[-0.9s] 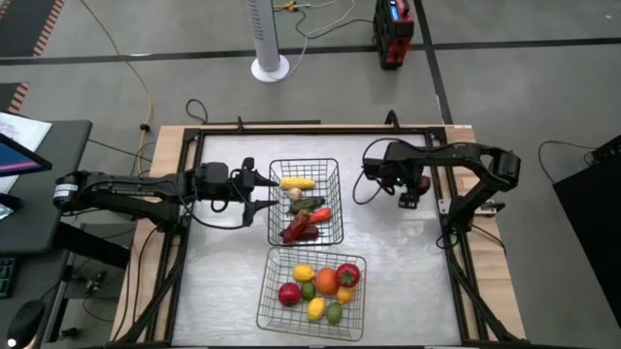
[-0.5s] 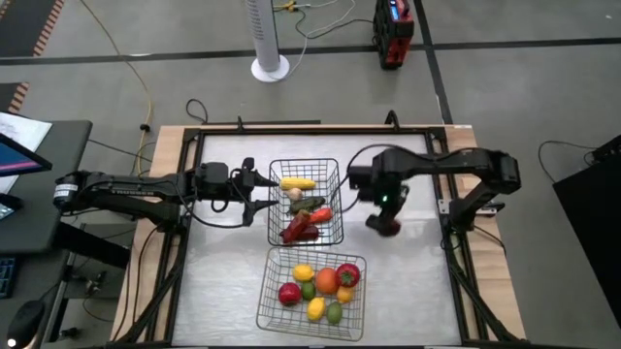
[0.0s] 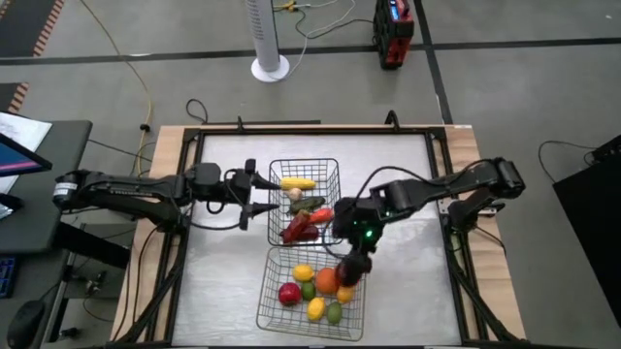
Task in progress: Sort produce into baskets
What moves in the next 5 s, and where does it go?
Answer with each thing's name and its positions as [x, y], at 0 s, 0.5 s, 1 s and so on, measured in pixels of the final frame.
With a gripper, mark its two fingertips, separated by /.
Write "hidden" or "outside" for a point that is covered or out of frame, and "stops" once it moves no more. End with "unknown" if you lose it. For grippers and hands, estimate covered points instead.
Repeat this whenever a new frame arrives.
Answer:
dark red apple: [348, 273] [335, 281] [320, 298] [309, 311] stops
yellow lemon: [315, 309] [315, 309] [300, 310] [287, 310] stops
robot's left gripper: [282, 188]/[281, 204] [272, 194]/[270, 211] [265, 189]/[263, 207] [236, 177]/[236, 194] [232, 174]/[233, 190] [240, 180]/[241, 195] [229, 175]/[231, 189] [239, 188]/[240, 201] [241, 199]/[241, 209] stops
robot's right gripper: [348, 279]/[352, 263] [332, 280]/[338, 261] [346, 258]/[346, 234] [364, 214]/[365, 187] [377, 204]/[379, 180] [383, 201]/[386, 178] [395, 199]/[397, 176] [390, 203]/[391, 182] stops

